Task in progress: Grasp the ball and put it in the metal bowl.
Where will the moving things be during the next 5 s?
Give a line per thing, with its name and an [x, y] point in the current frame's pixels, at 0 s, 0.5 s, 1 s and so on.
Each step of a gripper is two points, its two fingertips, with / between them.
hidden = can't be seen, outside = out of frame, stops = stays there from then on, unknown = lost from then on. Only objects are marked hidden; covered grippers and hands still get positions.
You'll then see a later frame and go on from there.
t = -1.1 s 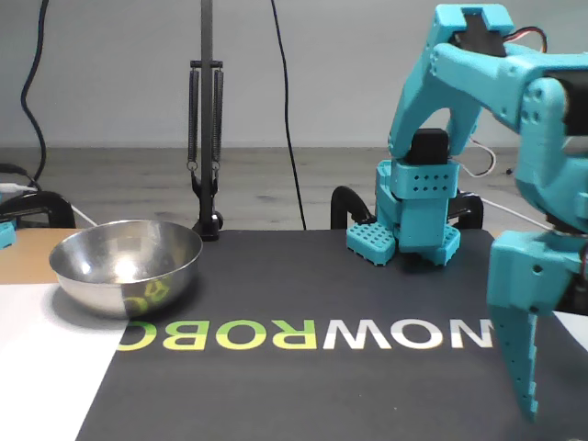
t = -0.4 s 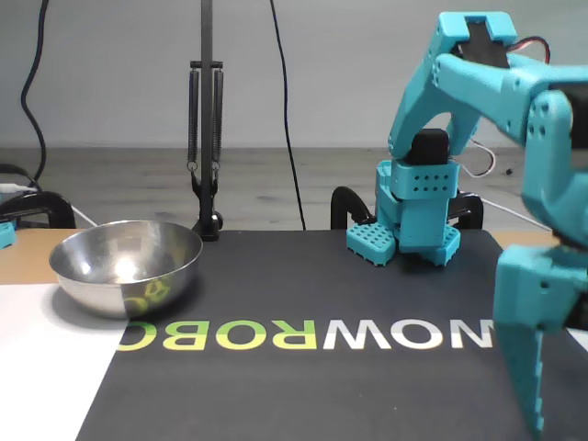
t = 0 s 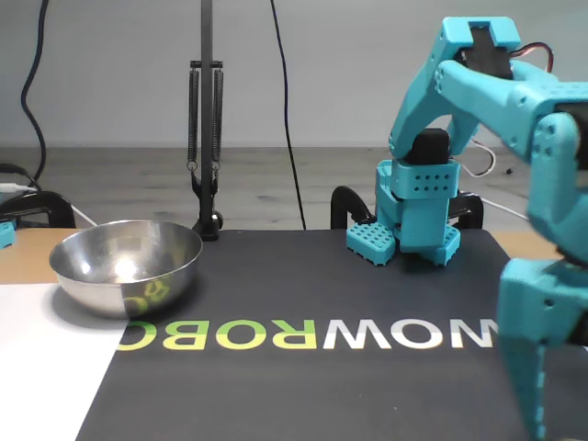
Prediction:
small tan ball with black band: hidden hidden hidden hidden [554, 423] [521, 337] [366, 246] [244, 198] [196, 200] [182, 215] [151, 221]
gripper: [542, 437]/outside outside outside outside outside [506, 324]/outside [367, 232]/[403, 238] [238, 197]/[218, 198] [207, 205]/[167, 215] [198, 217]/[152, 232] [159, 222]/[108, 233]

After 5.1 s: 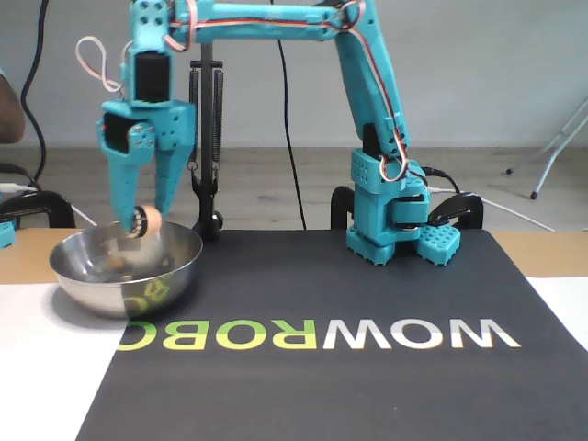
small tan ball with black band: [144, 221] [137, 220] [150, 266] [137, 266] [155, 267] [152, 266] stops
gripper: [155, 222]/[104, 233] [148, 221]/[96, 231] [142, 218]/[69, 230] [144, 230]/[112, 237] [225, 223]/[225, 223] [412, 214]/[412, 214] [483, 247]/[483, 247] [481, 255]/[481, 255] [474, 273]/[474, 273] [467, 284]/[467, 284] [467, 284]/[467, 284]

